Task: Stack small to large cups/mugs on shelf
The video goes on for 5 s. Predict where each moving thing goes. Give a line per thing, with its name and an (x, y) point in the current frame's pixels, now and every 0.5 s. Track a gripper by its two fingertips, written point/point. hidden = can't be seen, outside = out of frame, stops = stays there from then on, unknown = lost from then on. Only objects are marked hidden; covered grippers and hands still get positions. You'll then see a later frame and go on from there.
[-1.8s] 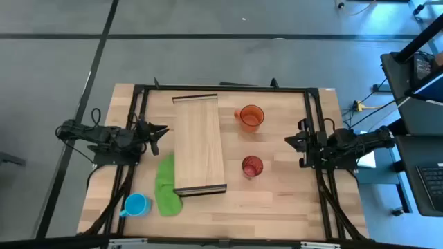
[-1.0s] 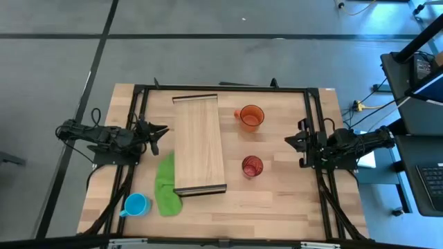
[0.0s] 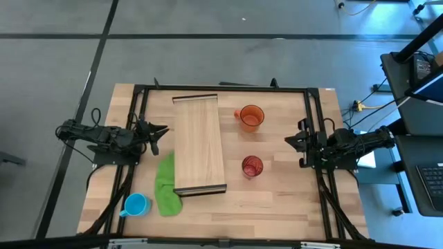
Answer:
robot's right gripper: (285, 140)/(285, 139) (285, 139)/(285, 138) (286, 131)/(286, 129) (305, 104)/(305, 104) (314, 98)/(313, 98) (280, 124)/(280, 123) (261, 148)/(266, 142) (256, 157)/(263, 151) (253, 157)/(259, 150) (255, 164)/(261, 157) (253, 166)/(259, 160)

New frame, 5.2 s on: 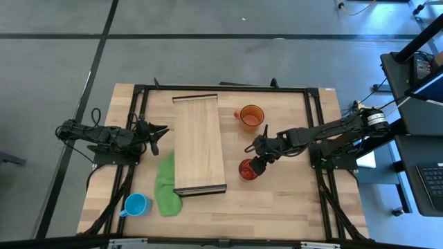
red translucent glass: (248, 170) (246, 167) (233, 140) (218, 113) (210, 108) (201, 104) stops
robot's left gripper: (168, 127)/(169, 130) (168, 127)/(169, 130) (168, 127)/(169, 130) (168, 127)/(169, 130) (168, 127)/(169, 130) (168, 127)/(169, 130) (167, 124)/(168, 126) (160, 116)/(160, 118) (141, 99)/(140, 100) stops
robot's right gripper: (252, 166)/(258, 161) (253, 161)/(253, 160) (244, 131)/(244, 130) (216, 104)/(217, 103) (202, 98)/(202, 98) (207, 97)/(207, 96) stops

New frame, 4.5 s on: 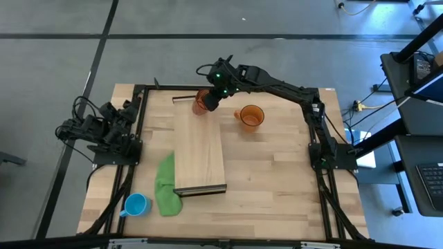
robot's left gripper: (140, 98)/(140, 100) (142, 97)/(142, 99) (165, 109)/(167, 111) (181, 100)/(181, 101) (187, 108)/(187, 108) (188, 104)/(188, 104) (189, 107)/(189, 107) (189, 109)/(189, 109) (187, 111)/(187, 111) (186, 110)/(186, 110) (183, 110)/(183, 110)
robot's right gripper: (208, 95)/(209, 94) (208, 95)/(208, 95) (205, 97)/(206, 96) (206, 94)/(207, 94) (206, 93)/(207, 92) (205, 95)/(205, 94) (200, 94)/(201, 93) (197, 100)/(200, 98) (195, 100)/(198, 97) (193, 94)/(196, 92) (210, 75)/(213, 72)

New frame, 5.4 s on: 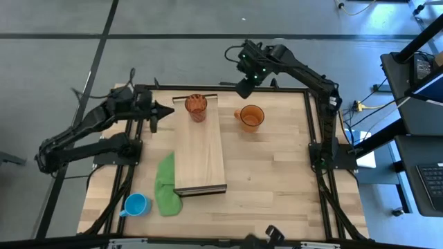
orange mug: (251, 118) (251, 118) (251, 118) (251, 118) (253, 120) (253, 118) (237, 129) (212, 131) (202, 138) (199, 136) (196, 137)
robot's left gripper: (174, 110)/(174, 110) (164, 107)/(165, 110) (164, 106)/(165, 109) (163, 106)/(164, 109) (163, 106)/(164, 109) (162, 106)/(164, 109) (162, 106)/(163, 109) (161, 110)/(163, 113) stops
robot's right gripper: (243, 89)/(246, 86) (264, 100)/(269, 97) (257, 112)/(263, 111) (259, 117)/(264, 116) (261, 117)/(263, 117) (261, 112)/(262, 112) (246, 123)/(247, 122) (220, 124)/(220, 123) (209, 130)/(210, 129) (206, 128)/(207, 127) (202, 129)/(204, 127)

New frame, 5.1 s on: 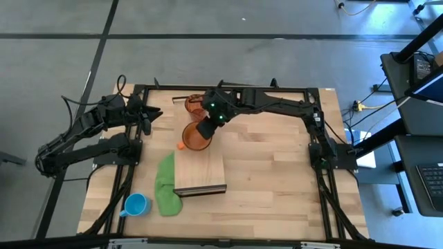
robot's left gripper: (161, 110)/(163, 113) (161, 110)/(163, 113) (164, 123)/(165, 126) (161, 137)/(161, 137) (177, 163)/(177, 163) (185, 156)/(185, 156) (185, 149)/(185, 149) (184, 145)/(184, 145) (184, 148)/(184, 148) (160, 147)/(160, 147) (143, 163)/(143, 166)
robot's right gripper: (202, 128)/(204, 127) (203, 122)/(205, 121) (204, 116)/(205, 115) (217, 114)/(217, 114) (222, 108)/(222, 108) (219, 113)/(219, 113) (215, 119)/(215, 119) (214, 121)/(214, 121) (217, 123)/(217, 123) (216, 121)/(216, 121) (215, 121)/(218, 118)

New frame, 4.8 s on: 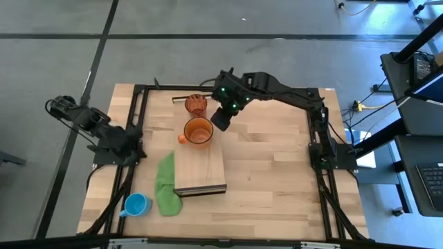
blue mug: (136, 205) (136, 205) (136, 205) (136, 205) (136, 205) (136, 205) (135, 204) (141, 197) (150, 181) (170, 170) (186, 168)
robot's left gripper: (146, 157)/(147, 158) (140, 171)/(140, 174) (138, 183)/(136, 188) (138, 190)/(136, 194) (139, 192)/(138, 197) (139, 191)/(138, 196) (136, 194)/(136, 194) (143, 189)/(143, 189) (150, 169)/(150, 169) (169, 155)/(169, 155) (190, 154)/(190, 154)
robot's right gripper: (216, 120)/(217, 119) (214, 122)/(218, 117) (214, 121)/(218, 115) (214, 120)/(217, 114) (214, 121)/(217, 114) (214, 120)/(218, 113) (214, 118)/(218, 112) (216, 116)/(221, 110) (222, 125)/(227, 118) (228, 129)/(235, 122) (230, 140)/(238, 135)

